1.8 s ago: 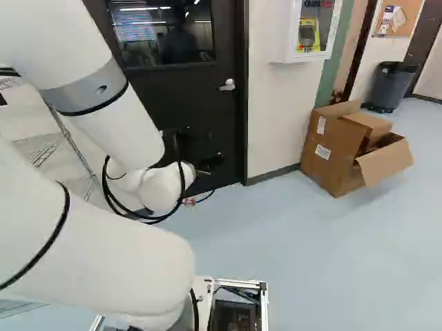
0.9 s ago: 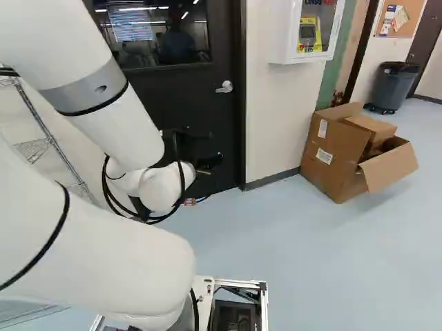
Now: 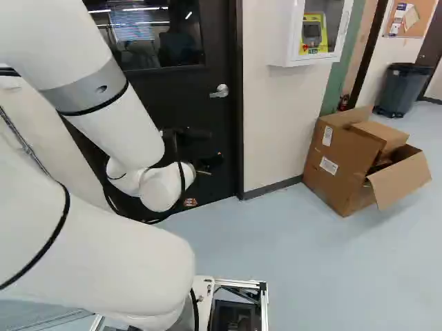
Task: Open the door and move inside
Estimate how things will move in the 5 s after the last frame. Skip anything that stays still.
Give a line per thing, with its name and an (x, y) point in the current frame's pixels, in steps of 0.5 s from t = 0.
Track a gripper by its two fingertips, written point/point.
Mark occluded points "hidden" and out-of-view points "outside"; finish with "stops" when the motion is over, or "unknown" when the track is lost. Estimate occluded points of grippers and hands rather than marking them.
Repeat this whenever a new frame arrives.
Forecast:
dark door with window and silver handle: (164, 99) (170, 102) (175, 105) (167, 109) (162, 110) stops
black robot gripper: (218, 156)/(222, 158) (218, 156)/(222, 158) (218, 156)/(222, 158) (218, 156)/(222, 158) (218, 155)/(223, 157) (219, 151)/(224, 153) (223, 142)/(227, 144) (225, 132)/(229, 134) (225, 121)/(230, 123) (225, 109)/(230, 111) (226, 102)/(231, 104)

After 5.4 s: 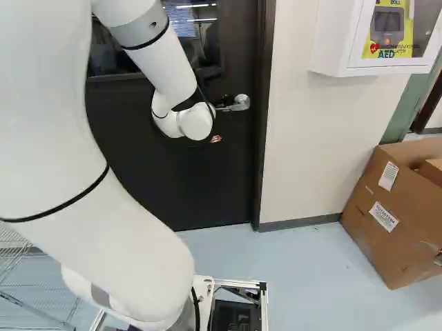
black robot gripper: (228, 98)/(233, 99) (229, 97)/(234, 99) (229, 102)/(234, 103) (228, 108)/(233, 109) (227, 116)/(232, 117) (227, 124)/(232, 125) (227, 128)/(232, 130) (226, 131)/(231, 133) (225, 125)/(230, 127) (226, 118)/(230, 119) (226, 112)/(231, 113)

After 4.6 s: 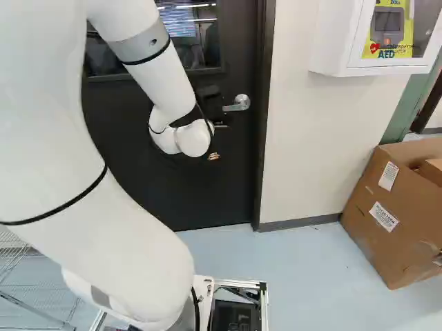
black robot gripper: (226, 117)/(231, 118) (226, 111)/(231, 112) (227, 105)/(231, 106) (229, 103)/(234, 104) (232, 101)/(236, 103) (233, 102)/(238, 103) (232, 110)/(237, 111) (233, 117)/(237, 118) (233, 120)/(237, 121) stops

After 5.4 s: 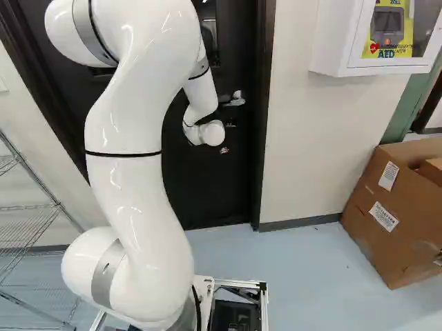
black robot gripper: (232, 121)/(236, 122) (230, 119)/(234, 120) (227, 117)/(231, 119) (225, 117)/(229, 118) (222, 117)/(227, 118) (222, 117)/(226, 118) (221, 116)/(225, 117) (222, 117)/(226, 118) (224, 121)/(229, 122) (228, 128)/(232, 130) (232, 136)/(236, 138)

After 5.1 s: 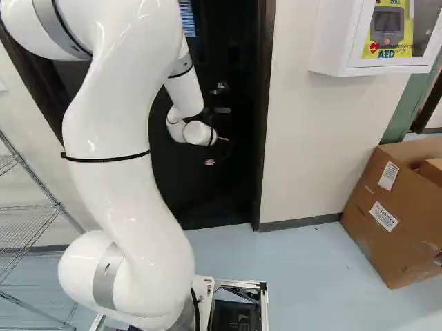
dark door with window and silver handle: (155, 101) (155, 101) (155, 101) (155, 101) (155, 102) (154, 104) (153, 107) (152, 111) (151, 114) (153, 116) (154, 118)
black robot gripper: (233, 137)/(237, 139) (234, 143)/(238, 145) (236, 149)/(240, 151) stops

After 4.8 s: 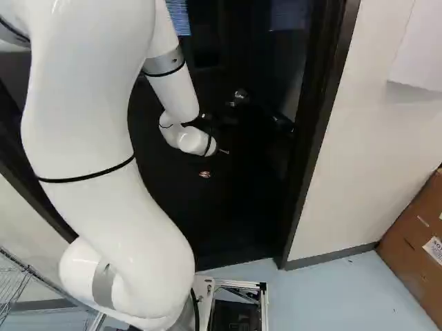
dark door with window and silver handle: (153, 117) (154, 118) (154, 118) (154, 118) (153, 118) (151, 116) (148, 115) (144, 114) (141, 112) (137, 111) (133, 110)
black robot gripper: (236, 151)/(240, 154) (236, 151)/(240, 154) (233, 150)/(238, 152) (227, 146)/(232, 149) (222, 144)/(226, 147) (215, 142)/(220, 144) (209, 140)/(213, 142) (202, 138)/(206, 140) (195, 136)/(199, 138) (188, 135)/(193, 137) (182, 134)/(186, 136)

